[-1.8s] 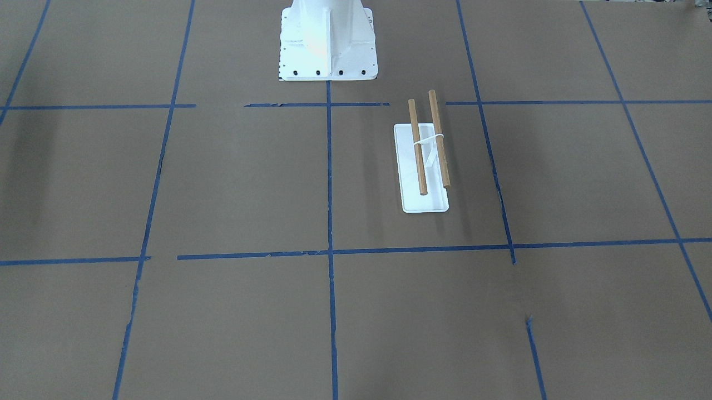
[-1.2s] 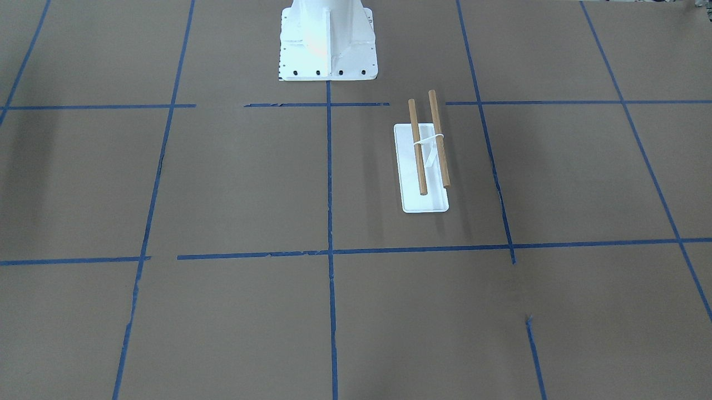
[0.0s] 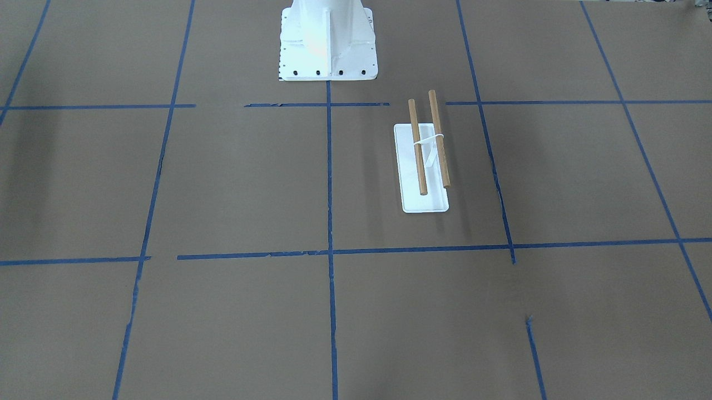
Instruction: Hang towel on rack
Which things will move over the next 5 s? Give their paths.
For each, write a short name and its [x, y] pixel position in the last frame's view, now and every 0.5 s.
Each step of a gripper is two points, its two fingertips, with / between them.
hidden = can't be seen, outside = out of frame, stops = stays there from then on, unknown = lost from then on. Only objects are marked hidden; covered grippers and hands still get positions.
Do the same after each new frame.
purple towel: hidden hidden hidden hidden hidden hidden hidden [7, 167] [40, 154] [102, 132] [164, 115]
robot's left gripper: outside outside outside outside outside outside outside outside [695, 168]/[654, 156] [584, 163]/[551, 156] [464, 143]/[433, 149]
robot's right gripper: outside outside outside outside outside outside outside outside outside [92, 85]/[91, 85] [190, 50]/[189, 50]

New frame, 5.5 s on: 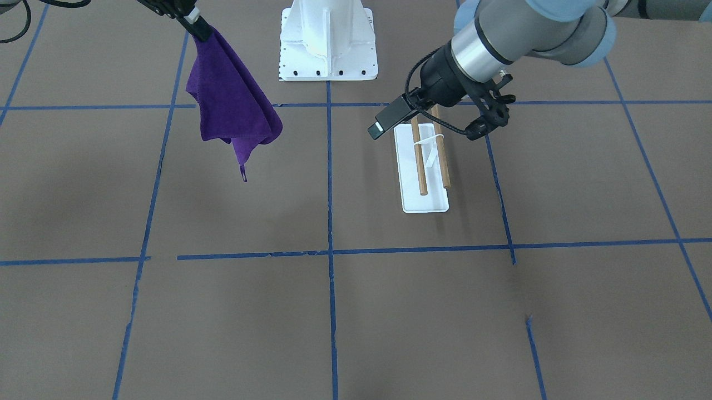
purple towel: [230, 97] [263, 112] [269, 111] [272, 107] [275, 104] [287, 109] [321, 138] [355, 166] [386, 186] [408, 177] [430, 169]
robot's left gripper: [383, 119]/[355, 135] [354, 120]/[328, 142] [335, 122]/[311, 145] [330, 117]/[309, 139] [325, 120]/[309, 137] [316, 128]/[316, 129] [329, 137]/[329, 138] [368, 160]/[368, 160] [409, 160]/[408, 160] [456, 147]/[456, 148] [491, 150]/[491, 151]
robot's right gripper: [216, 46]/[215, 46] [241, 57]/[241, 57] [256, 52]/[256, 52] [258, 50]/[258, 50] [257, 48]/[257, 48] [257, 42]/[256, 42] [241, 53]/[237, 51] [186, 78]/[173, 70] [158, 94]/[145, 83] [151, 99]/[138, 87] [145, 103]/[133, 91]

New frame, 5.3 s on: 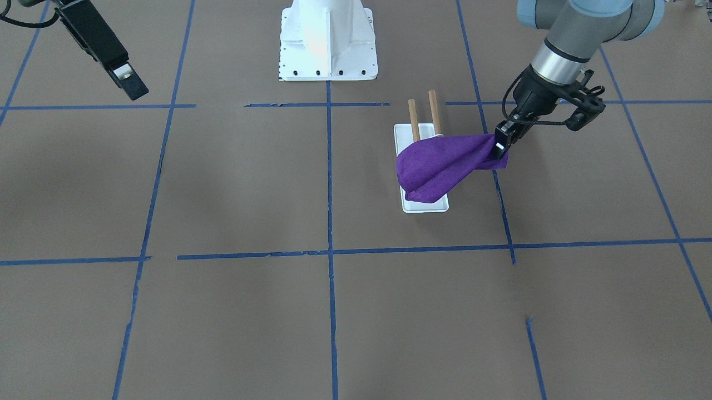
robot's left gripper: [496, 156]/[496, 157] [495, 164]/[489, 168] [508, 157]/[482, 169] [569, 176]/[532, 179] [683, 185]/[637, 180] outside outside outside stops
robot's right gripper: [144, 103]/[132, 91] [143, 103]/[131, 91] [136, 110]/[123, 97] [102, 141]/[73, 127] [26, 155]/outside outside outside outside outside outside outside

